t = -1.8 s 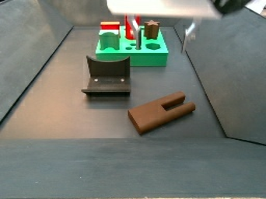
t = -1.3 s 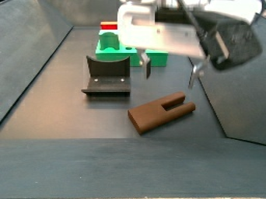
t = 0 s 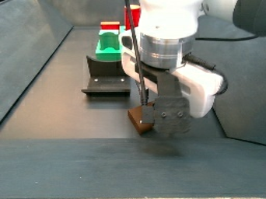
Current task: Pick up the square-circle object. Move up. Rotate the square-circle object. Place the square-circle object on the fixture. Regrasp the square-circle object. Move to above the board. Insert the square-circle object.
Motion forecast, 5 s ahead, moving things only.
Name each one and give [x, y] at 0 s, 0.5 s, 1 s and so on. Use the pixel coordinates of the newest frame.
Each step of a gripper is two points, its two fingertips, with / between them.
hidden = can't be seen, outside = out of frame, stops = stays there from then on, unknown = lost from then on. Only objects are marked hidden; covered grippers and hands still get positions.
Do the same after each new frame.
brown square-circle peg: [160, 113] [160, 112] [161, 110] [162, 106] [166, 89] [170, 73] [174, 59] [176, 61] [177, 64] [177, 65] [178, 66]
gripper: [145, 103]/[171, 121] [150, 109]/[165, 120] [153, 108]/[164, 116] [152, 107]/[163, 115] [153, 99]/[164, 108] [159, 84]/[171, 92] [164, 61]/[175, 69] [166, 62]/[173, 71] [168, 62]/[170, 71] [171, 62]/[168, 71] [173, 63]/[165, 70]

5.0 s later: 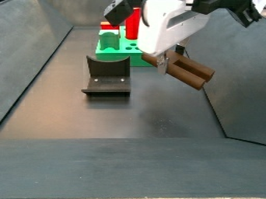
brown square-circle peg: [178, 66] [177, 66] [175, 66] [174, 68] [171, 81] [169, 92] [167, 97] stops
gripper: [173, 63]/[165, 70] [175, 64]/[163, 68] [177, 66]/[162, 67] [177, 68]/[162, 68] [175, 81]/[161, 82] [172, 91]/[159, 91] [179, 93]/[149, 94] [182, 79]/[150, 79] [185, 65]/[152, 65] [183, 65]/[155, 72] [178, 62]/[159, 76]

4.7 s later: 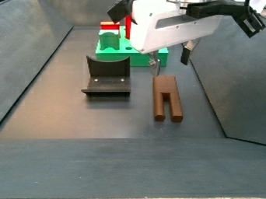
gripper: [181, 64]/[156, 74] [176, 61]/[161, 77] [171, 60]/[168, 79] [165, 60]/[174, 79] [160, 60]/[180, 78] [156, 62]/[184, 76] [153, 64]/[186, 73] [152, 67]/[187, 70] [153, 73]/[186, 74] [152, 85]/[183, 85] [151, 93]/[181, 94]

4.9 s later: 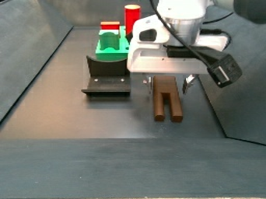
brown square-circle peg: [167, 97] [167, 96] [170, 83] [172, 71] [176, 56] [176, 39] [165, 29] [145, 29] [131, 27] [118, 24] [106, 22]
gripper: [151, 92]/[181, 92] [158, 94]/[171, 94] [160, 82]/[174, 82] [160, 71]/[175, 72] [163, 56]/[179, 57] [167, 36]/[184, 37] [152, 29]/[169, 31] [134, 29]/[151, 31] [118, 29]/[134, 32] [106, 21]/[122, 23] [98, 19]/[114, 19]

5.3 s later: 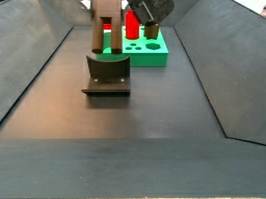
brown square-circle peg: [107, 23] [109, 44] [108, 63] stops
gripper: [99, 18]/[115, 18] [102, 39]/[116, 39] [101, 58]/[114, 58] [101, 58]/[114, 58] [90, 52]/[121, 52] [85, 29]/[119, 30] [95, 22]/[130, 22] [114, 22]/[148, 23] [135, 35]/[165, 39] [138, 38]/[163, 44] [140, 39]/[159, 47]

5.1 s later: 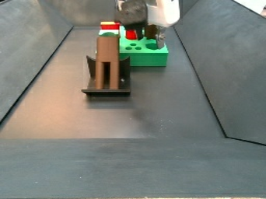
green board with holes: [132, 46] [132, 46] [132, 46] [132, 46] [132, 46] [131, 46] [129, 47] [127, 47] stops
gripper: [141, 40]/[159, 47] [143, 41]/[154, 47] [146, 43]/[150, 45] [138, 44]/[138, 45] [127, 44]/[125, 45] [117, 44]/[114, 45] [113, 44]/[108, 45] [110, 44]/[106, 45] stops

